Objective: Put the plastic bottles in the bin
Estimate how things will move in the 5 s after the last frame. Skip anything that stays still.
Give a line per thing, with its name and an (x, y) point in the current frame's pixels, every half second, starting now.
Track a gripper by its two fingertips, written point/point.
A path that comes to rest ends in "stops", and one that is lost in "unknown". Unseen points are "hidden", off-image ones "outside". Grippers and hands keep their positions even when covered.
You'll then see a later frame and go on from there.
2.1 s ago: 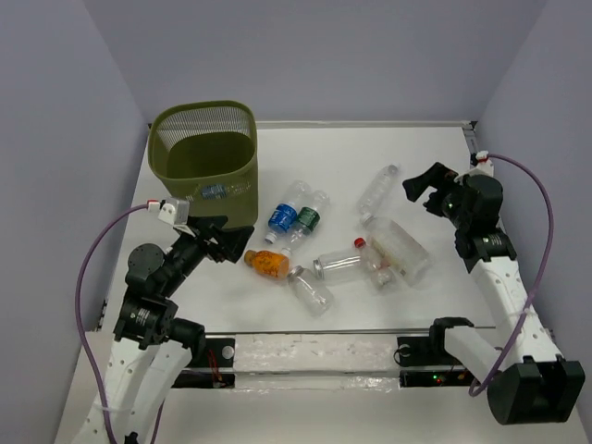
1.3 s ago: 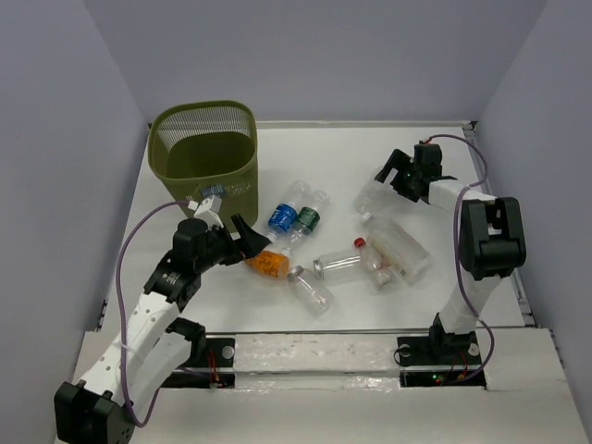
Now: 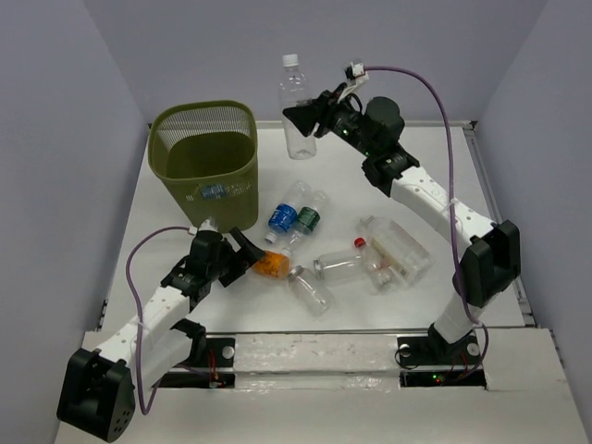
orange bottle: (267, 263) (267, 263) (267, 263) (267, 264) (253, 261) (216, 175) hidden hidden (215, 168) (212, 172) (208, 172)
clear jar with silver lid: (310, 290) (310, 290) (310, 290) (310, 290) (310, 290) (309, 290) (302, 287) (277, 239) (240, 164) (192, 147) hidden
robot's left gripper: (244, 269)/(264, 253) (244, 267)/(264, 251) (245, 266)/(264, 249) (251, 267)/(270, 250) (242, 264)/(257, 251) (199, 167)/(219, 155) (183, 106)/(210, 93) (170, 120)/(206, 105) (152, 193)/(186, 178) (184, 221)/(215, 213) (243, 215)/(271, 216)
robot's right gripper: (288, 108)/(299, 103) (206, 109)/(217, 98) (209, 158)/(228, 136) (261, 212)/(278, 191) (297, 270)/(316, 252) (297, 295)/(315, 278) (294, 305)/(314, 285) (295, 286)/(308, 274) (246, 180)/(264, 165) (194, 147)/(222, 128) (311, 167)/(339, 157)

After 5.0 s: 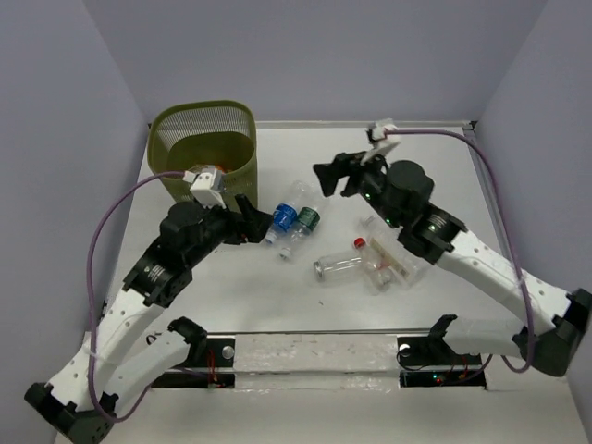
green-label bottle: (305, 224) (305, 224) (305, 225) (294, 213) (250, 163) (207, 114) (204, 117) (220, 145) (220, 157) stops
blue-label bottle: (286, 211) (286, 211) (286, 211) (285, 211) (283, 210) (282, 209) (282, 210) (283, 211) (288, 186) (285, 135) (215, 117)
robot's left gripper: (244, 215)/(272, 216) (294, 204)/(323, 209) (305, 199)/(332, 206) (308, 209)/(328, 216) (311, 174)/(333, 179) (189, 83)/(215, 73) (168, 85)/(203, 70) (178, 123)/(214, 114) (191, 195)/(223, 192) (202, 212)/(233, 213) (215, 220)/(244, 222)
robot's right gripper: (311, 167)/(339, 157) (353, 238)/(372, 234) (350, 251)/(369, 246) (343, 258)/(366, 251) (332, 277)/(354, 266) (319, 260)/(342, 248) (290, 201)/(317, 203) (278, 188)/(302, 195) (286, 192)/(297, 196) (281, 95)/(300, 93) (197, 96)/(227, 83)

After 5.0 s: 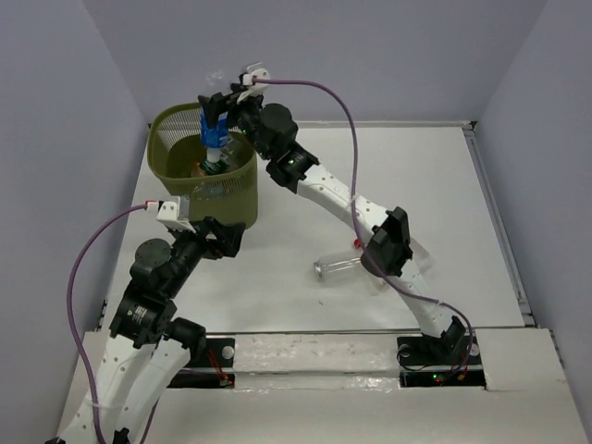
blue-label bottle: (215, 117) (195, 160) (190, 159) (190, 159) (190, 159) (190, 159) (190, 159) hidden hidden (190, 159) (190, 159)
clear jar with silver lid: (339, 265) (339, 265) (339, 266) (339, 267) (330, 268) (318, 250) (282, 204) (231, 128) hidden (228, 164) (221, 166)
small bottle with red cap: (375, 265) (375, 265) (375, 265) (375, 265) (375, 265) (375, 265) (373, 264) (370, 264) (358, 260) (306, 194) (226, 132)
robot's left gripper: (215, 220)/(244, 222) (256, 230)/(280, 239) (326, 242)/(350, 263) (337, 247)/(355, 272) (320, 256)/(338, 275) (307, 238)/(330, 254) (267, 185)/(296, 191) (219, 126)/(252, 120) (176, 106)/(206, 93) (174, 126)/(208, 113) (159, 184)/(193, 175)
robot's right gripper: (197, 96)/(227, 83) (268, 124)/(297, 110) (357, 205)/(382, 204) (377, 224)/(401, 227) (363, 233)/(385, 238) (372, 243)/(394, 247) (365, 257)/(392, 257) (356, 267)/(383, 264) (354, 268)/(366, 266) (299, 207)/(312, 202) (217, 135)/(233, 128)

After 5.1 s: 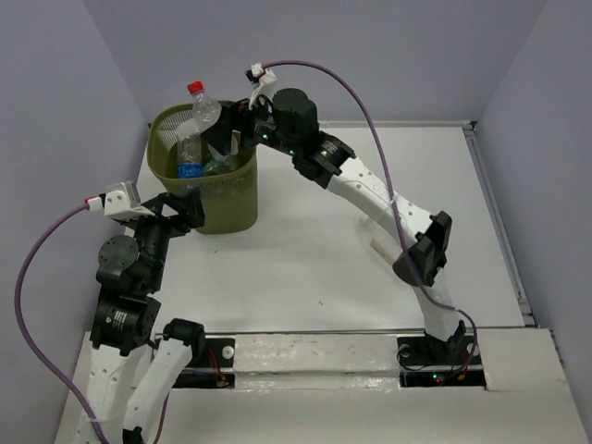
small bottle with red cap: (210, 119) (199, 145) (198, 154) (196, 163) (196, 163) (196, 163) (196, 163) (195, 163) (194, 166) (194, 171) (194, 173)
large clear bottle with white cap: (397, 248) (397, 248) (397, 248) (397, 248) (392, 247) (361, 217) (281, 141) (221, 111) (215, 130) (204, 146) (200, 153)
robot's left gripper: (163, 194)/(197, 186) (165, 206)/(199, 201) (202, 215)/(233, 221) (207, 217)/(236, 225) (207, 217)/(237, 226) (205, 216)/(235, 223) (179, 216)/(211, 212) (158, 223)/(189, 210) (157, 223)/(188, 210) stops
robot's right gripper: (201, 135)/(226, 123) (237, 148)/(263, 137) (372, 229)/(406, 228) (380, 244)/(411, 233) (369, 243)/(394, 232) (360, 228)/(383, 221) (259, 130)/(283, 109) (200, 115)/(223, 99) (199, 131)/(223, 114) (193, 126)/(221, 105) (215, 149)/(241, 125)

